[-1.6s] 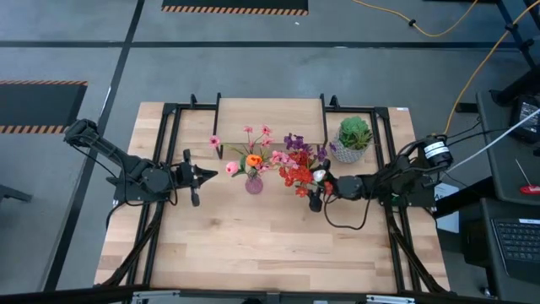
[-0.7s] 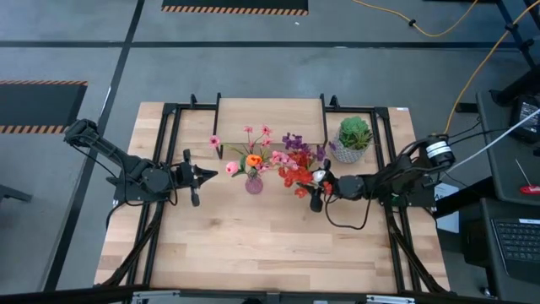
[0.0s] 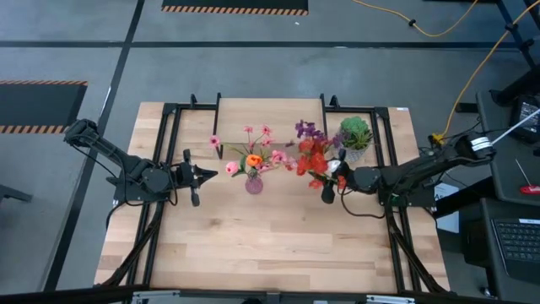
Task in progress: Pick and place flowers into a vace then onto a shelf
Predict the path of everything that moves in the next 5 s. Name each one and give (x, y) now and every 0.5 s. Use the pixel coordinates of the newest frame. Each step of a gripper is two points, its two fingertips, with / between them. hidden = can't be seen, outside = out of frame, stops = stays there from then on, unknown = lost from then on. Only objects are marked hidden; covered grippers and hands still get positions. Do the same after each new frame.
clear vase with red and purple flowers: (317, 156) (332, 150) (342, 141) (332, 120) (322, 99) (311, 85) (307, 84) stops
robot's right gripper: (308, 172)/(311, 164) (319, 161)/(323, 153) (325, 155)/(329, 146) (327, 134)/(332, 125) (311, 118)/(316, 109) (301, 109)/(306, 102) (301, 105)/(306, 98) (299, 106)/(304, 100) (297, 108)/(303, 99) (298, 110)/(306, 97) (307, 114)/(315, 101)

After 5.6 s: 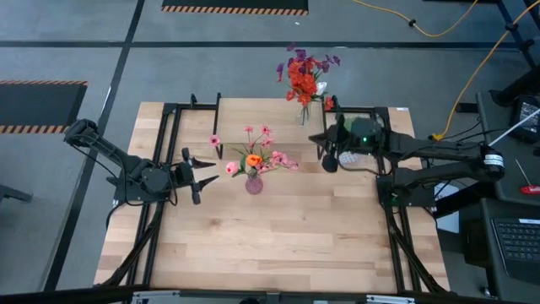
pink vase with pink and orange flowers: (255, 162) (255, 162) (255, 162) (255, 162) (255, 162) (255, 162) (255, 163) (254, 164) (244, 162) (225, 154) (223, 132)
robot's left gripper: (216, 165)/(219, 175) (216, 163)/(220, 178) (223, 171)/(225, 186) (231, 172)/(235, 186) (244, 172)/(247, 185) (254, 171)/(257, 185) (255, 173)/(257, 183) (255, 178)/(256, 183) (247, 176)/(248, 181) (238, 167)/(239, 173) (238, 140)/(240, 145)
robot's right gripper: (310, 137)/(310, 136) (299, 166)/(299, 166) (303, 177)/(303, 177) stops

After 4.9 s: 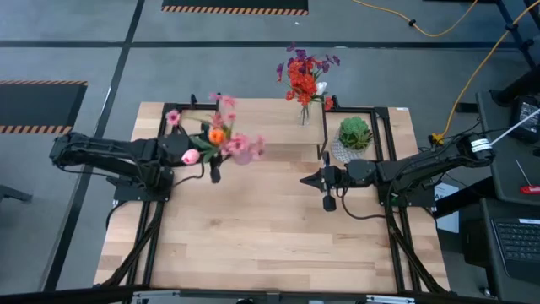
pink vase with pink and orange flowers: (222, 137) (229, 115) (237, 93) (243, 79) (245, 75) (245, 72) (243, 74) stops
robot's left gripper: (238, 146)/(239, 152) (237, 121)/(240, 126) (235, 111)/(238, 115) (242, 100)/(245, 104) (241, 97)/(244, 101) (244, 97)/(247, 101) (242, 97)/(245, 102) (242, 99)/(245, 103) (242, 100)/(247, 106) (238, 97)/(244, 107) (224, 106)/(228, 115)

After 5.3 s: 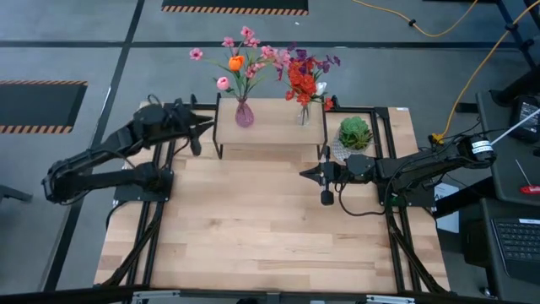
robot's left gripper: (214, 117)/(216, 121) (205, 135)/(205, 135) (208, 145)/(208, 145) (209, 146)/(209, 146) stops
robot's right gripper: (300, 174)/(300, 174) (299, 173)/(299, 172) (310, 156)/(310, 156) (333, 152)/(333, 152) (334, 156)/(334, 156) (336, 164)/(336, 164) (337, 164)/(337, 164) (337, 164)/(337, 164) (337, 164)/(337, 164) (341, 168)/(341, 168) (342, 168)/(342, 168)

